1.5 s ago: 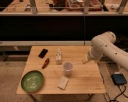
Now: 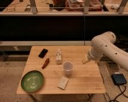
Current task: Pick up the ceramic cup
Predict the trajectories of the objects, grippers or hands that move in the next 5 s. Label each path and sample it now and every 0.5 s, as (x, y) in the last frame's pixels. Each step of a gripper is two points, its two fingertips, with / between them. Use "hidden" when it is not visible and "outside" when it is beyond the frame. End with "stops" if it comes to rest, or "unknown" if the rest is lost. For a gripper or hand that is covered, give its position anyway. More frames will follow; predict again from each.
robot's right gripper: (95, 62)/(83, 64) (88, 60)/(77, 62) (83, 59)/(71, 61) (83, 59)/(72, 60) (79, 62)/(68, 63) (75, 65)/(67, 66) (74, 65)/(68, 66) (78, 63)/(65, 65) (78, 63)/(65, 65) (79, 65)/(66, 67) (78, 67)/(66, 68)

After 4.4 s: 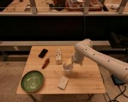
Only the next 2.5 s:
translucent white cup: (68, 68) (68, 68) (68, 68) (68, 66) (68, 65) (68, 64)
robot's right gripper: (79, 65)/(66, 66) (79, 66)/(66, 68) (78, 68)/(65, 70) (75, 67)/(68, 68) (72, 64)/(71, 64) (72, 59)/(71, 59)

